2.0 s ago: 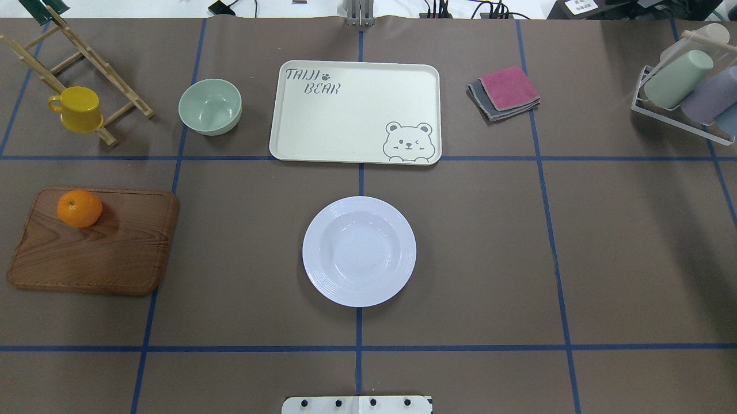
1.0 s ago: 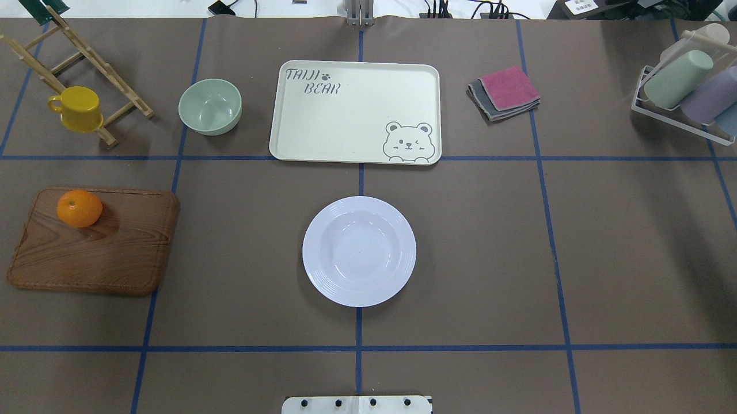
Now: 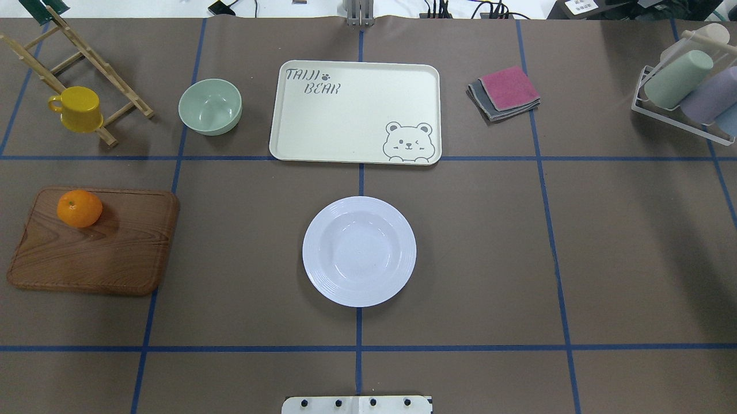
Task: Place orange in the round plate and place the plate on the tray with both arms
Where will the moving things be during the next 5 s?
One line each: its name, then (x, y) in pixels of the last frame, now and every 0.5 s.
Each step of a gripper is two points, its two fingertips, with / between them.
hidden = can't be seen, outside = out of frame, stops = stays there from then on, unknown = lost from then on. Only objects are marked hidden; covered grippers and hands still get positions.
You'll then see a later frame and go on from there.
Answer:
orange: (79, 208) (79, 208) (79, 208) (79, 208) (79, 208) (79, 208) (79, 208) (81, 209) (118, 191) (193, 183) (280, 199)
robot's left gripper: outside outside (2, 151)/(43, 170) (39, 175)/(77, 197) (47, 189)/(83, 210) (50, 192)/(86, 213) (57, 192)/(91, 212) (63, 197)/(94, 214) (94, 186)/(121, 200) (178, 174)/(208, 182) (268, 183)/(302, 189)
robot's right gripper: outside (720, 152)/outside (714, 154)/outside (708, 158)/outside (705, 161)/outside (706, 161)/outside (705, 162)/outside (704, 163)/outside (701, 161)/(736, 144) (685, 159)/(718, 142) (665, 161)/(696, 142)

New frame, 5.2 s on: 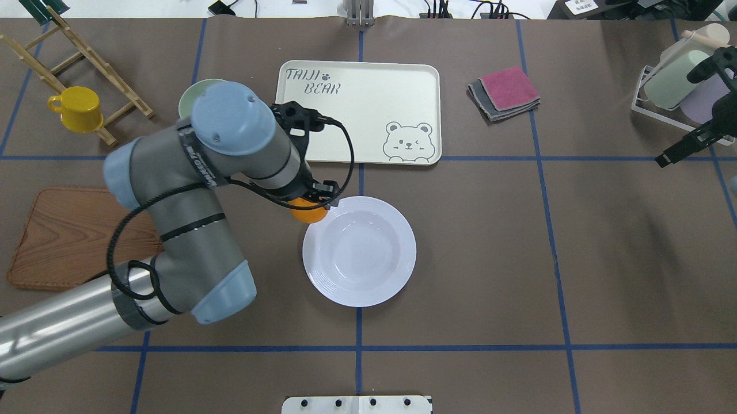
orange: (307, 205) (355, 230) (360, 244) (358, 251) stops
robot's left gripper: (288, 194)/(323, 201) (338, 223)/(373, 230) (341, 236)/(375, 244) (340, 244)/(373, 252) (336, 241)/(378, 252) (321, 216)/(365, 225) (246, 169)/(292, 176) (162, 135)/(207, 146) (106, 122)/(151, 135) stops
robot's right gripper: (661, 162)/(692, 143) (655, 163)/(685, 143) (655, 163)/(685, 144) (655, 164)/(685, 145) (649, 165)/(679, 146) (600, 165)/(632, 149) (514, 176)/(550, 169) (445, 192)/(479, 202) (420, 225)/(448, 240) (444, 261)/(460, 273) (411, 264)/(436, 277)

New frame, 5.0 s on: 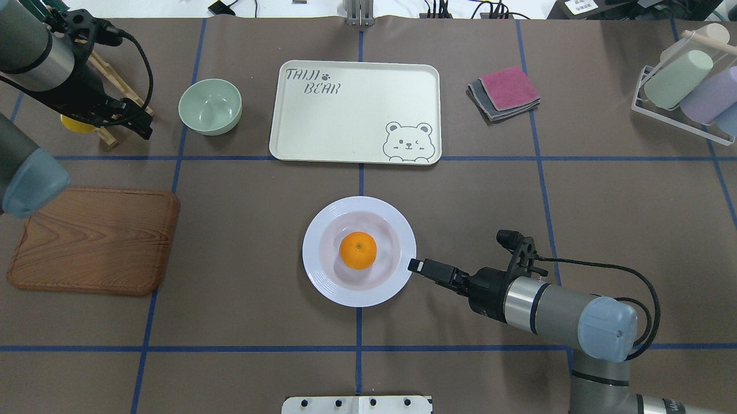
orange: (358, 251) (358, 251) (358, 251) (356, 250) (349, 245) (341, 238) (334, 223) (339, 195) (343, 138) (345, 96) (346, 88)
white round plate: (359, 251) (359, 251) (359, 251) (358, 250) (352, 246) (349, 240) (352, 229) (357, 204) (358, 146) (358, 105) (357, 96)
robot's right gripper: (411, 264)/(436, 277) (392, 260)/(417, 275) (384, 255)/(409, 272) (382, 254)/(405, 269) (386, 257)/(392, 261) (386, 250)/(388, 252) (390, 238)/(391, 239) (397, 216)/(397, 217) (392, 161)/(393, 163) (385, 118)/(386, 119) (380, 113)/(380, 115)

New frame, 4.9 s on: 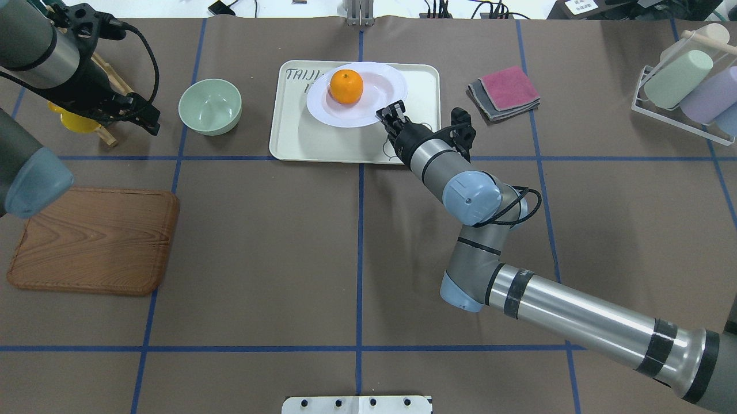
robot's left gripper: (107, 120)/(154, 129) (109, 118)/(156, 128) (110, 116)/(157, 126) (111, 115)/(158, 124) (108, 116)/(155, 126) (102, 117)/(146, 134) (77, 111)/(116, 137) (24, 106)/(62, 136) outside/(18, 139) outside outside
robot's right gripper: (380, 112)/(381, 114) (380, 119)/(380, 120) (383, 114)/(387, 133) (389, 142)/(401, 173) (392, 172)/(420, 184) (439, 154)/(471, 152) (507, 151)/(537, 137) (563, 152)/(591, 133) (625, 154)/(651, 132) (665, 141)/(693, 117) (720, 179)/outside

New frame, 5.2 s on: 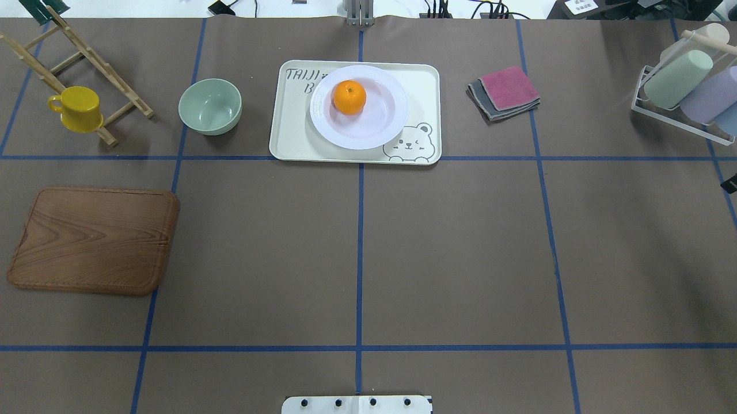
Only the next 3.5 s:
robot's right gripper: (728, 188)/outside outside outside outside outside outside outside outside

